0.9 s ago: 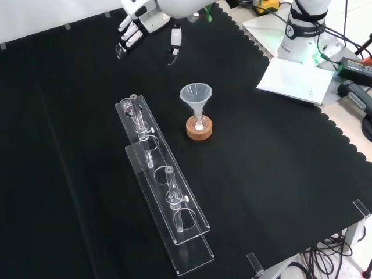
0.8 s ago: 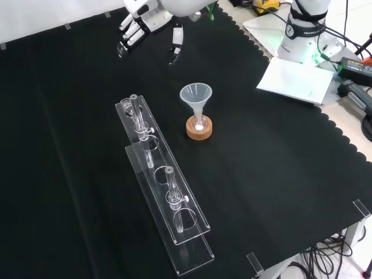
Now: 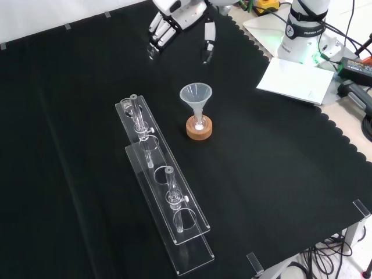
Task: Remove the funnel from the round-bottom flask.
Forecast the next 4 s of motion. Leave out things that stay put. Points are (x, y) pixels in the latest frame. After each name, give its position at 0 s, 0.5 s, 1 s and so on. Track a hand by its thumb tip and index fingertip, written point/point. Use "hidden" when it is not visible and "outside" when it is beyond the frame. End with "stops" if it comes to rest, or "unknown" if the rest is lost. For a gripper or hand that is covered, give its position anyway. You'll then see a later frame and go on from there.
translucent plastic funnel: (196, 99) (196, 99) (196, 99) (196, 99) (196, 99) (196, 99) (197, 95) (197, 89) (197, 84)
white five-fingered robot hand: (205, 63)/(152, 58) (218, 73)/(163, 73) (226, 85)/(172, 89) (228, 95)/(174, 101) (225, 98)/(172, 104) (223, 102)/(170, 107) (221, 100)/(172, 103) (218, 97)/(174, 97) (216, 94)/(177, 91)

